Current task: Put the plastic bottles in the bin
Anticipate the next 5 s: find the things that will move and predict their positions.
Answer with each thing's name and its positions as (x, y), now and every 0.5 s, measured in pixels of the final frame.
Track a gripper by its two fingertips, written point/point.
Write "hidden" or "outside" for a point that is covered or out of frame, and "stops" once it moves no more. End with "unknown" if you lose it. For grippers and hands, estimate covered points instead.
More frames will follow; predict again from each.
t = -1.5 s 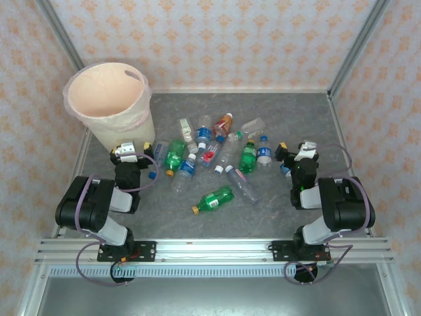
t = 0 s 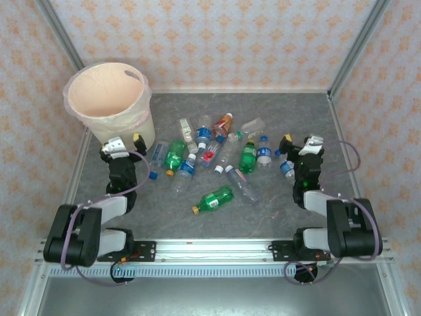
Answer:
green bottle with yellow cap: (214, 199) (214, 199) (214, 199) (214, 199) (214, 199) (214, 199) (212, 187) (210, 175) (208, 163) (156, 101) (101, 55)
robot's left gripper: (110, 143)/(134, 135) (105, 147)/(123, 131) (139, 155)/(156, 146) (172, 173)/(191, 175) (186, 194)/(206, 202) (192, 204)/(208, 213) (205, 209)/(215, 216) (207, 209)/(212, 212) (201, 178)/(207, 181) (158, 121)/(165, 119) (110, 82)/(117, 78)
robot's right gripper: (289, 136)/(312, 142) (299, 121)/(315, 135) (276, 126)/(290, 135) (264, 136)/(278, 141) (250, 134)/(265, 137) (247, 136)/(263, 140) (248, 136)/(265, 140) (250, 135)/(266, 139) (248, 138)/(262, 139) (251, 151)/(262, 145) (251, 155)/(262, 147)

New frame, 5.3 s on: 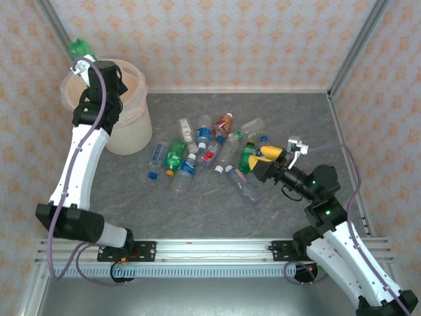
green bottle with yellow cap: (89, 60) (112, 101) hidden hidden hidden hidden hidden hidden hidden hidden hidden
blue-label bottle with white cap: (184, 174) (184, 174) (184, 174) (184, 174) (184, 174) (184, 174) (185, 174) (186, 173) (187, 173) (188, 163) (172, 132)
robot's left gripper: (99, 83)/(105, 78) (93, 91)/(114, 73) (104, 90)/(127, 73) (150, 128)/(174, 121) (152, 162)/(175, 157) (161, 173)/(179, 171) (169, 179)/(186, 179) (173, 181)/(190, 182) (177, 181)/(194, 183) (181, 176)/(194, 178) (171, 148)/(185, 148)
robot's right gripper: (250, 157)/(261, 149) (251, 157)/(261, 149) (250, 155)/(260, 149) (247, 155)/(258, 151) (239, 156)/(251, 155) (218, 171)/(234, 170) (220, 164)/(239, 164) (220, 165)/(238, 163) stops

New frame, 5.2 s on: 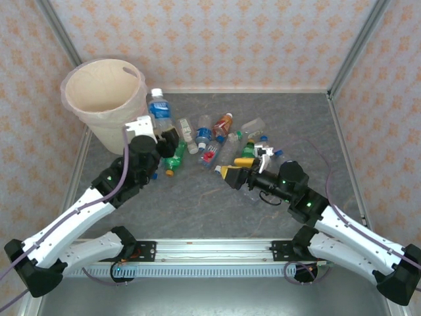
blue-label bottle with white cap: (160, 117) (113, 82) (96, 71) hidden hidden hidden hidden hidden hidden hidden hidden
robot's left gripper: (157, 131)/(172, 128) (104, 96)/(120, 88) (96, 91)/(109, 82) (95, 93)/(117, 76) (115, 102)/(137, 87) (138, 138)/(160, 127) (142, 167)/(163, 158) (145, 165)/(162, 158) (146, 165)/(163, 158) (149, 164)/(165, 159) (153, 162)/(165, 159)
robot's right gripper: (222, 168)/(235, 161) (224, 170)/(235, 161) (225, 172)/(235, 162) (223, 172)/(234, 163) (221, 171)/(232, 162) (218, 170)/(229, 162) (215, 171)/(226, 163) stops

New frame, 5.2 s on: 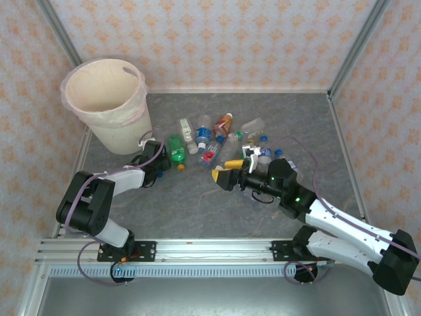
clear bottle with blue cap: (159, 151) (162, 141) (138, 108) (110, 84) (103, 77) hidden hidden hidden hidden hidden hidden
robot's left gripper: (153, 161)/(165, 158) (156, 146)/(168, 143) (134, 117)/(148, 112) (102, 95)/(116, 87) (97, 87)/(110, 80) (93, 87)/(116, 73) (113, 84)/(138, 70) (160, 111)/(185, 105) (175, 132)/(198, 127) stops
robot's right gripper: (213, 172)/(225, 164) (214, 171)/(226, 163) (226, 172)/(234, 160) (230, 167)/(238, 156) (230, 167)/(238, 156) (228, 166)/(238, 156) (228, 163)/(239, 154) (233, 161)/(250, 159) (237, 182)/(257, 182) (238, 193)/(257, 193) (237, 195)/(253, 194)

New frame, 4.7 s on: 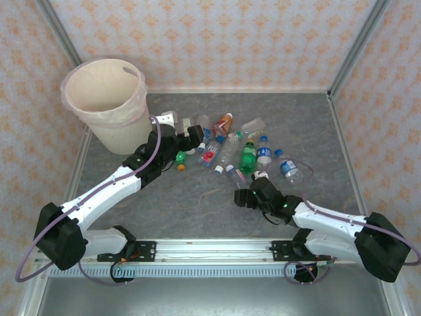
clear pink-label bottle with white cap: (243, 186) (243, 181) (243, 172) (243, 162) (242, 156) (240, 157) (239, 156) (234, 152) (212, 135) (165, 101) (123, 85)
robot's left gripper: (177, 132)/(198, 128) (176, 132)/(198, 127) (176, 131)/(198, 126) (184, 132)/(204, 127) (217, 148)/(231, 147) (225, 137)/(237, 137) (229, 134)/(236, 133) (230, 132)/(234, 132) (202, 112)/(207, 111) (142, 77)/(149, 74) (81, 58)/(90, 53)
robot's right gripper: (238, 194)/(255, 193) (239, 195)/(251, 194) (238, 192)/(247, 192) (238, 176)/(247, 176) (238, 169)/(247, 168) (235, 170)/(244, 169) (234, 171)/(243, 169) (231, 171)/(246, 168) (232, 161)/(252, 158) (231, 157)/(250, 152) (239, 157)/(257, 151)

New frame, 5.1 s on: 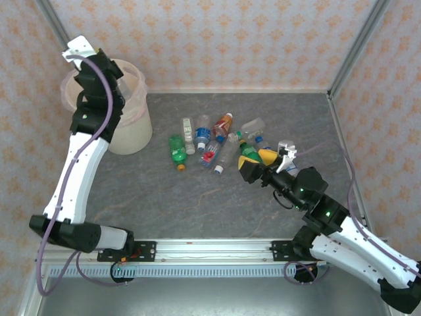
robot's left gripper: (84, 58)/(93, 53) (82, 67)/(100, 57) (96, 70)/(124, 57) (145, 103)/(171, 95) (182, 135)/(206, 134) (189, 147)/(211, 147) (188, 153)/(209, 154) (187, 153)/(209, 154) stops
robot's right gripper: (241, 157)/(259, 151) (244, 158)/(262, 152) (241, 155)/(260, 151) (242, 151)/(264, 152) (257, 143)/(279, 151) (280, 142)/(300, 155) (288, 149)/(304, 164) (285, 152)/(300, 165) (279, 158)/(293, 170) (278, 168)/(291, 179) (278, 168)/(290, 179)

